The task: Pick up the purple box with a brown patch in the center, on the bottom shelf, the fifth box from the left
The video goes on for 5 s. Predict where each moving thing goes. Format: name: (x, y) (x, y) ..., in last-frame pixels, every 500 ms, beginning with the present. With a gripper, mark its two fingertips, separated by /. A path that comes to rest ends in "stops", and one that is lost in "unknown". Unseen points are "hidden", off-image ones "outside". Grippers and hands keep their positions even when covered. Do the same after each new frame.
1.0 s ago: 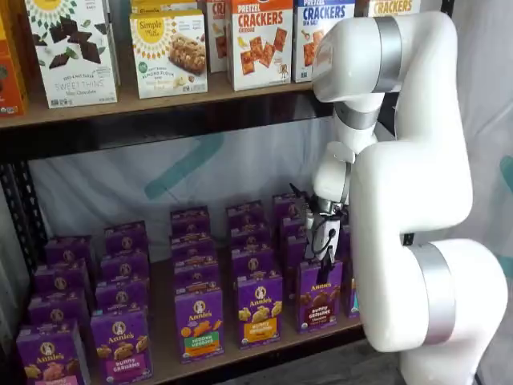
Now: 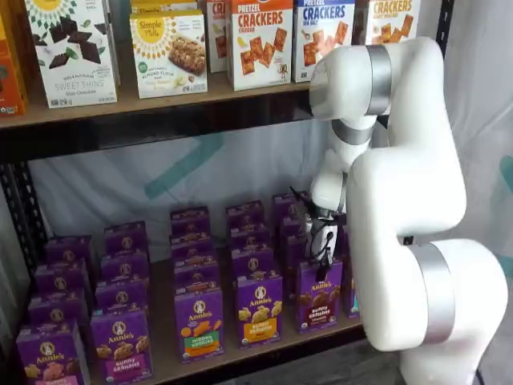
robot gripper: (320, 282)/(313, 261) (319, 285)/(313, 264) (319, 289)/(313, 268) (319, 290)/(313, 270) (317, 289)/(313, 274) (317, 287)/(313, 276) (317, 287)/(314, 277) (317, 289)/(314, 278) (318, 289)/(316, 277) (322, 288)/(318, 277) (324, 285)/(321, 274)

